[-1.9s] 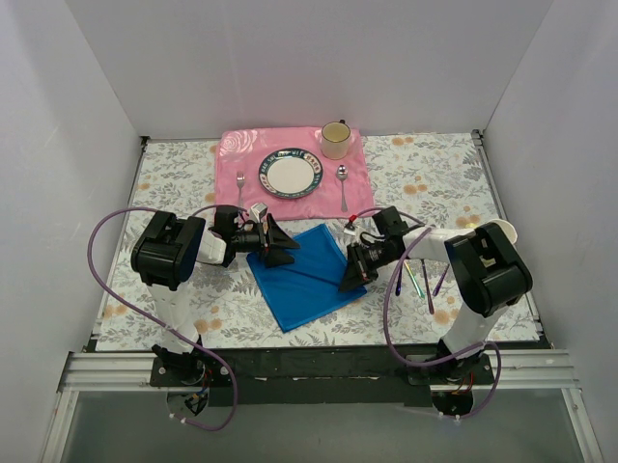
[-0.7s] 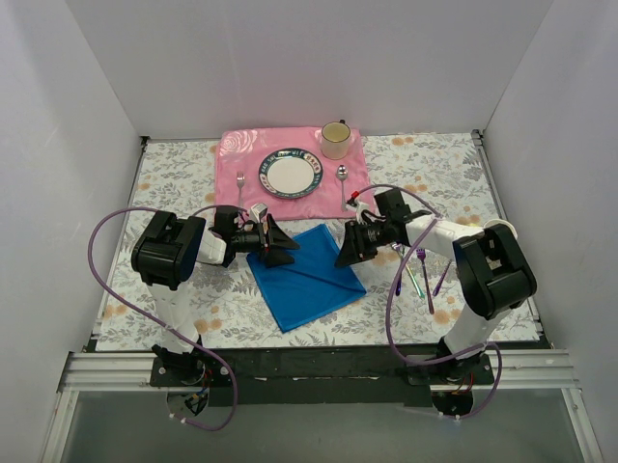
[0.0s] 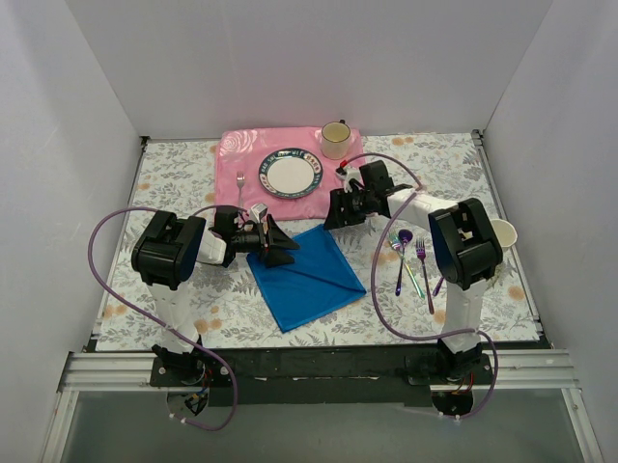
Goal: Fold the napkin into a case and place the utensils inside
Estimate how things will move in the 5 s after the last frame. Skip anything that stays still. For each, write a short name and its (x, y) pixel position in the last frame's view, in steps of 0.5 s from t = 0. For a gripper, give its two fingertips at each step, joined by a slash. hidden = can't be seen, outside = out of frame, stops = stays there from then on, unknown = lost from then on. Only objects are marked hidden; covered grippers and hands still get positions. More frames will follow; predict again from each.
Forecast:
blue napkin: (304, 277) (304, 277) (304, 277) (304, 277) (304, 277) (304, 277) (304, 277) (304, 279) (303, 283) (301, 293) (302, 291)
robot's left gripper: (293, 260)/(299, 247) (293, 260)/(299, 247) (297, 258)/(303, 245) (331, 274)/(335, 263) (331, 274)/(336, 263) (339, 274)/(343, 264) (325, 258)/(329, 248) (289, 242)/(291, 238) (285, 258)/(286, 252) (276, 213)/(284, 214) (295, 224)/(300, 232)
robot's right gripper: (324, 228)/(335, 225) (322, 229)/(328, 228) (325, 230)/(325, 230) (325, 230)/(325, 230) (324, 230)/(324, 230) (324, 230)/(324, 230) (324, 230)/(324, 230) (326, 233)/(326, 233) (327, 235)/(327, 235) (331, 248)/(331, 248) (327, 241)/(327, 241)

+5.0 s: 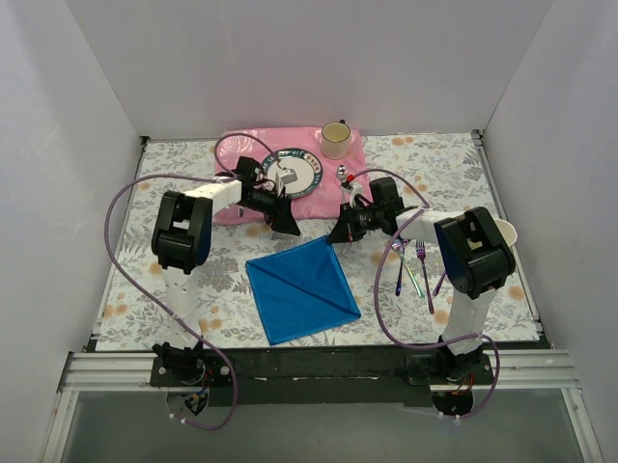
robot's left gripper: (297, 225)/(301, 234) (314, 241)/(315, 247) (314, 245)/(314, 247) (312, 253)/(312, 254) (311, 254)/(311, 255) (313, 253)/(312, 255) (313, 253)/(313, 255) (312, 250)/(311, 258) (278, 242)/(278, 251) (272, 250)/(273, 257) (265, 261)/(265, 265)
robot's right gripper: (327, 240)/(327, 240) (326, 238)/(326, 238) (326, 238)/(326, 238) (321, 237)/(333, 228) (319, 246)/(328, 240) (319, 244)/(324, 241) (320, 247)/(324, 246) (321, 247)/(321, 247) (319, 237)/(319, 237) (316, 236)/(316, 236) (316, 233)/(316, 233)

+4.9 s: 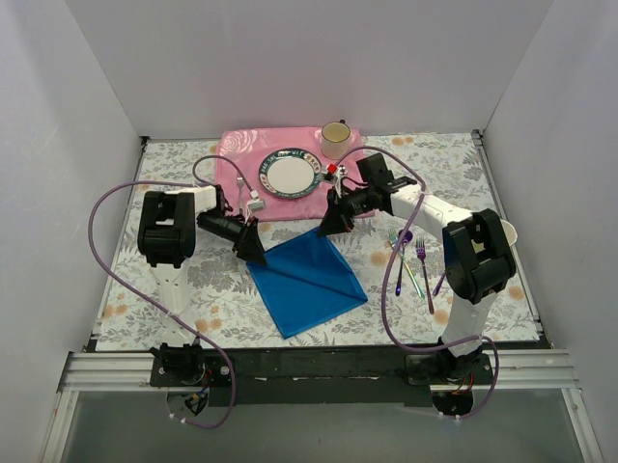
blue napkin: (306, 283) (306, 280) (303, 274) (293, 221) (291, 201) (289, 206) (299, 222) (296, 259) (296, 272) (296, 279) (296, 279)
robot's left gripper: (267, 260)/(267, 264) (258, 264)/(258, 266) (254, 257)/(255, 258) (242, 196)/(243, 198) (240, 181)/(241, 183) (246, 174)/(247, 175) (256, 215)/(256, 218) (258, 285)/(258, 287) (258, 300)/(257, 307) (258, 295)/(256, 313) (303, 290)/(302, 302)
robot's right gripper: (316, 233)/(316, 233) (317, 233)/(317, 233) (319, 230)/(319, 230) (324, 187)/(324, 187) (329, 180)/(329, 180) (331, 181)/(331, 181) (337, 207)/(337, 207) (334, 288)/(334, 288) (335, 307)/(335, 306) (336, 310)/(331, 294) (353, 270)/(356, 268)

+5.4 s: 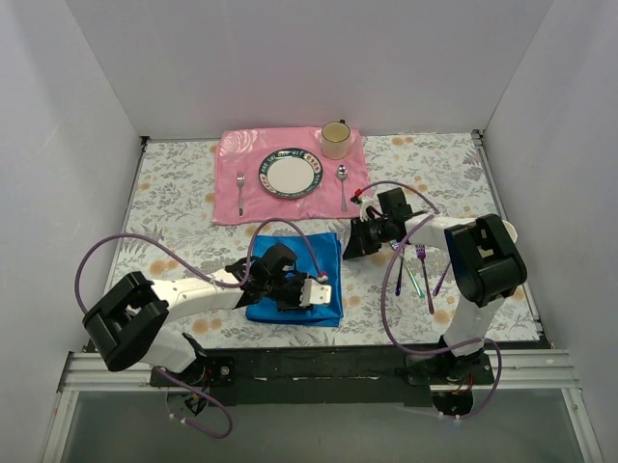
robot's left gripper: (308, 297)/(307, 307) (302, 281)/(303, 291) (320, 284)/(320, 297) (319, 285)/(319, 297) (319, 284)/(320, 296) (318, 285)/(319, 297) (318, 285)/(318, 297) (318, 285)/(319, 297) (320, 285)/(321, 298) (327, 296)/(327, 308) (326, 298)/(326, 301)
robot's right gripper: (343, 256)/(344, 256) (336, 234)/(336, 234) (340, 236)/(340, 236) (329, 239)/(337, 243) (326, 230)/(336, 239) (324, 229)/(335, 239) (321, 229)/(333, 238) (319, 230)/(332, 239) stops

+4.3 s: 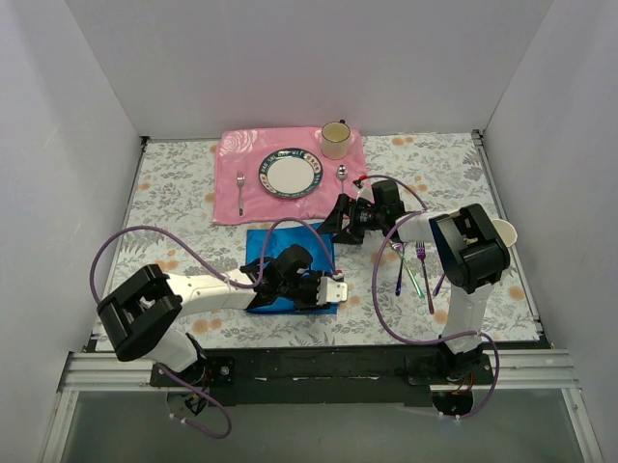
robot's left gripper: (326, 294)/(325, 306) (326, 297)/(326, 303) (324, 302)/(323, 304) (321, 306)/(321, 308) (319, 308)/(319, 310) (318, 310)/(317, 314) (308, 297)/(308, 304) (269, 267)/(276, 284) (268, 262)/(274, 260) (272, 263)/(277, 254) (293, 298)/(300, 281)
robot's right gripper: (317, 231)/(332, 239) (317, 231)/(332, 239) (317, 231)/(332, 239) (316, 231)/(332, 238) (316, 231)/(332, 238) (316, 231)/(332, 238) (318, 234)/(335, 241) (320, 229)/(339, 231) (294, 265)/(304, 262) (308, 263)/(323, 265) (309, 267)/(318, 270)

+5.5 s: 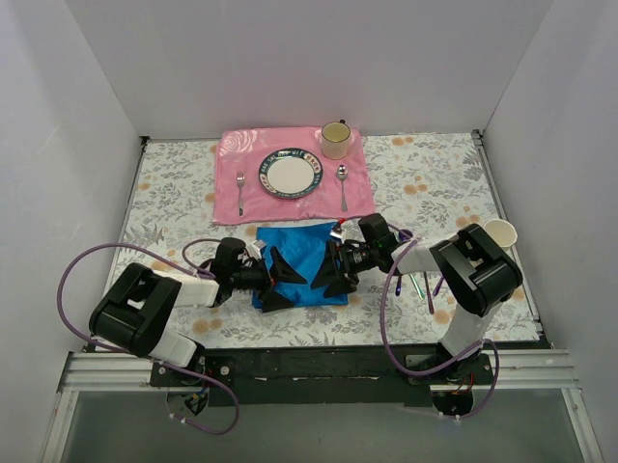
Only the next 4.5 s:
robot's left gripper: (293, 304)/(307, 281) (296, 296)/(310, 277) (295, 275)/(310, 259) (281, 287)/(297, 264) stops
robot's right gripper: (311, 286)/(323, 294) (313, 282)/(325, 291) (299, 234)/(310, 237) (308, 233)/(320, 243) (312, 224)/(324, 233) (297, 203)/(302, 215) (301, 218)/(307, 232) (305, 218)/(310, 232) (299, 229)/(304, 241) (305, 245)/(312, 258)

